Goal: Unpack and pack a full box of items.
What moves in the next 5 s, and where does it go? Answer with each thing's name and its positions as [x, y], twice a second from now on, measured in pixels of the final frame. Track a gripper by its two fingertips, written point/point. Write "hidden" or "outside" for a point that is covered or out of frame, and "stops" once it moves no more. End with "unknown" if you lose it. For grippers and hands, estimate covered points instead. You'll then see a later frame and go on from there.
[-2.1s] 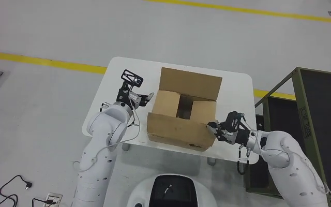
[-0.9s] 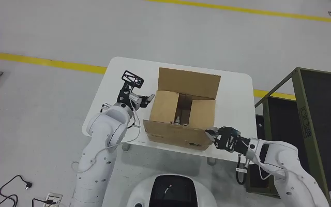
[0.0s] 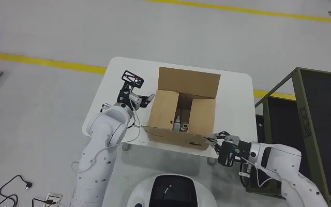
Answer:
robot's left gripper: [127, 81]/[156, 97] [127, 81]/[156, 97] [127, 81]/[156, 97] [127, 81]/[156, 97] [127, 81]/[156, 97] [127, 81]/[156, 97] [127, 81]/[156, 97] [127, 81]/[156, 97] [127, 81]/[156, 97] [131, 82]/[159, 99] [159, 91]/[182, 114]
robot's right gripper: [203, 137]/[203, 136] [202, 151]/[204, 140] [204, 168]/[208, 136] [202, 160]/[203, 153] [201, 157]/[201, 157] [202, 172]/[203, 147] [225, 170]/[232, 134] [210, 147]/[210, 146] [196, 147]/[196, 147] [196, 144]/[196, 144] [223, 130]/[223, 130]

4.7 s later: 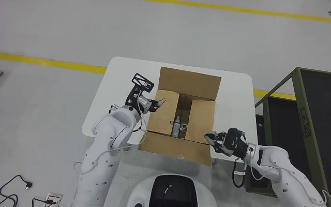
brown cardboard box: [182, 115] [182, 115] [182, 115] [182, 115] [182, 115] [180, 114] [183, 115] [187, 116] [189, 115] [192, 115] [192, 115]
small white spray bottle: [176, 128] [176, 128] [176, 128] hidden hidden hidden hidden [182, 128] [182, 127] [185, 127] [186, 127]
round metal flange: [184, 127] [184, 127] [184, 127] [184, 127] [184, 127] [182, 126] [184, 127] [188, 128] [190, 127] [193, 127] [193, 127]
robot's left gripper: [139, 84]/[167, 102] [167, 94]/[188, 119] [167, 94]/[188, 119] [170, 99]/[189, 123] [166, 100]/[181, 122] [162, 97]/[177, 116] [169, 103]/[170, 104] [170, 98]/[170, 98] [166, 98]/[166, 98] [163, 97]/[163, 97] [163, 96]/[163, 96]
robot's right gripper: [203, 136]/[203, 136] [228, 131]/[228, 131] [227, 134]/[227, 134] [229, 134]/[229, 133] [230, 134]/[231, 134] [230, 134]/[230, 134] [229, 135]/[229, 135] [234, 131]/[234, 131] [239, 130]/[239, 129] [238, 130]/[239, 130] [235, 133]/[235, 133]

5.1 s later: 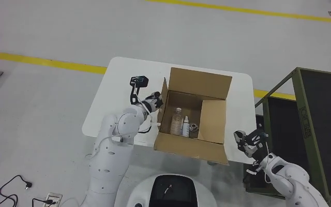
brown cardboard box: [192, 115] [193, 114] [193, 114] [193, 114] [193, 114] [193, 114] [189, 113] [185, 113] stops
small white spray bottle: [186, 127] [186, 126] [186, 126] [186, 126] [186, 126] [186, 126] [182, 125] [179, 125] [178, 125] hidden hidden
clear plastic bottle: [176, 122] [176, 121] [176, 121] [176, 121] [176, 121] [176, 121] [173, 120] [170, 119] [169, 119] hidden hidden
round metal flange: [193, 127] [194, 126] [194, 126] [194, 126] [194, 126] [194, 126] [190, 126] [186, 125] [186, 125] hidden hidden
robot's left gripper: [162, 96]/[162, 96] [145, 95]/[159, 94] [127, 97]/[156, 101] [127, 101]/[154, 106] [127, 102]/[154, 107] [127, 100]/[155, 104] [128, 92]/[158, 95] [155, 95]/[183, 103] [187, 110]/[209, 117] [187, 113]/[209, 120] [186, 121]/[209, 122]
robot's right gripper: [233, 133]/[233, 133] [227, 131]/[227, 131] [226, 131]/[226, 131] [225, 131]/[225, 131] [224, 132]/[224, 132] [227, 131]/[227, 131] [219, 130]/[219, 130] [214, 130]/[214, 130] [237, 134]/[237, 134] [240, 138]/[240, 138] [240, 138]/[241, 138]

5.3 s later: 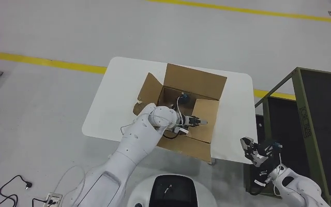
robot's left gripper: [186, 122]/[208, 123] [191, 125]/[212, 122] [196, 124]/[215, 119] [207, 122]/[225, 116] [217, 120]/[237, 116] [222, 119]/[246, 116] [225, 123]/[248, 119] [226, 119]/[248, 113] [230, 120]/[251, 114] stops
robot's right gripper: [240, 139]/[240, 139] [235, 142]/[235, 142] [219, 136]/[219, 136] [213, 134]/[214, 133] [245, 133]/[245, 133] [260, 134]/[261, 134] [256, 135]/[267, 131] [238, 144]/[246, 138] [227, 147]/[234, 139] [224, 145]/[231, 138] [228, 138]/[229, 138]

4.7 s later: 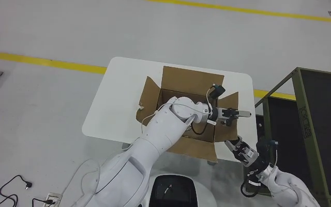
robot's left gripper: [230, 121]/[252, 114] [230, 118]/[251, 111] [214, 107]/[231, 100] [205, 103]/[221, 95] [203, 105]/[219, 98] [203, 105]/[219, 98] [203, 106]/[219, 99] [190, 107]/[213, 106] [183, 105]/[208, 107] [182, 106]/[208, 107] [170, 108]/[197, 107]
robot's right gripper: [224, 142]/[229, 136] [230, 138]/[230, 138] [234, 137]/[234, 137] [235, 137]/[235, 137] [235, 137]/[235, 138] [234, 138]/[234, 138] [252, 137]/[251, 140] [266, 130]/[283, 128] [273, 122]/[274, 122] [273, 114]/[273, 114] [272, 113]/[272, 113]

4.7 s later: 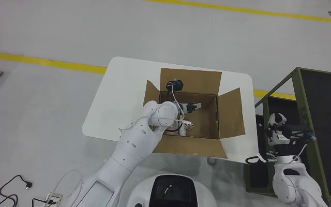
brown cardboard box: [189, 114] [190, 113] [191, 113] [194, 112] [198, 110] stops
small white spray bottle: [182, 127] [183, 126] [184, 126] [188, 125] [191, 124] stops
clear plastic bottle: [172, 122] [173, 122] [175, 121] [178, 120] [181, 119] stops
round metal flange: [189, 125] [191, 124] [192, 124] [196, 123] [199, 121] stops
robot's left gripper: [177, 106]/[203, 105] [170, 108]/[197, 107] [170, 108]/[197, 107] [170, 108]/[197, 107] [170, 108]/[197, 107] [173, 108]/[201, 110] [177, 108]/[205, 111] [177, 108]/[205, 111] [177, 108]/[205, 111] [177, 108]/[205, 111] [173, 111]/[200, 114]
robot's right gripper: [272, 113]/[272, 113] [272, 113]/[272, 113] [272, 113]/[272, 113] [272, 113]/[272, 113] [272, 113]/[272, 113] [272, 113]/[272, 113] [275, 114]/[275, 114] [249, 124]/[250, 124] [230, 128]/[231, 128] [232, 129]/[233, 129] [255, 120]/[255, 120]

